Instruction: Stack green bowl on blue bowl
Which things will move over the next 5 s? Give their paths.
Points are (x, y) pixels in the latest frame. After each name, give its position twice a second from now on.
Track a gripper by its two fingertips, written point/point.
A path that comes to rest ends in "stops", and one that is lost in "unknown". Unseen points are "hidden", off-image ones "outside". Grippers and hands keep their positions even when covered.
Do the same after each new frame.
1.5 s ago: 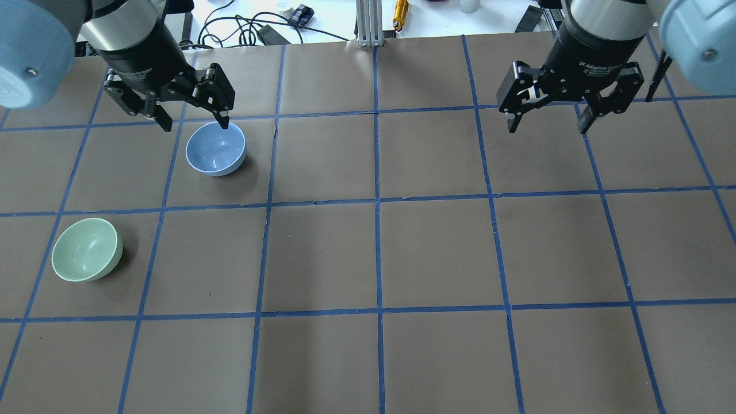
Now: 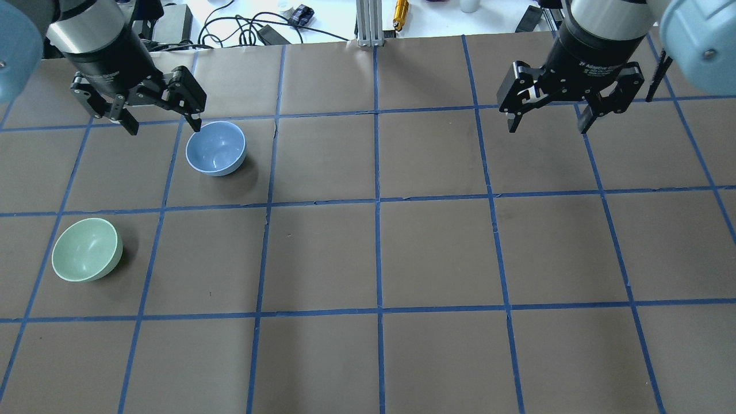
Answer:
green bowl: (87, 250) (87, 250) (87, 250) (87, 250) (85, 251) (83, 253) (81, 255) (123, 211) (178, 154) (193, 139) (202, 135)
robot's left gripper: (141, 131)/(198, 128) (66, 166)/(118, 162) (28, 206)/(71, 206) (22, 230)/(62, 231) (42, 250)/(74, 250) (56, 259)/(63, 260) (56, 242)/(58, 242) (94, 181)/(96, 181) (153, 155)/(155, 155) (166, 146)/(168, 146) (177, 142)/(179, 142)

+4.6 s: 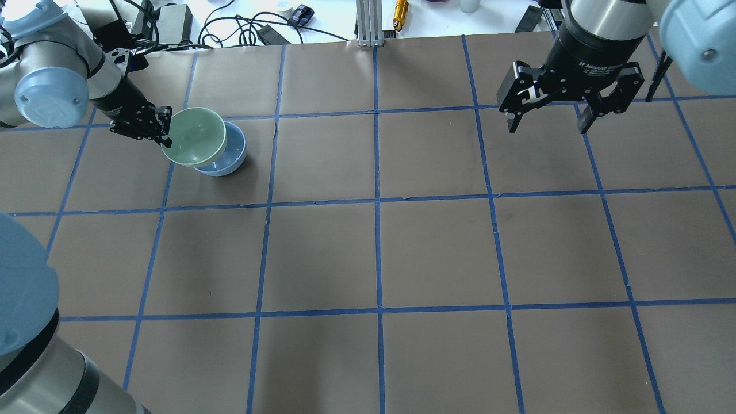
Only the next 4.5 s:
green bowl: (194, 137) (204, 135) (208, 139) (212, 144) stops
robot's left gripper: (168, 145)/(169, 144) (178, 143)/(180, 142) (182, 147)/(183, 146) (179, 150)/(189, 148) (173, 146)/(190, 142) (176, 128)/(202, 126) (167, 126)/(210, 123) (156, 131)/(217, 129) stops

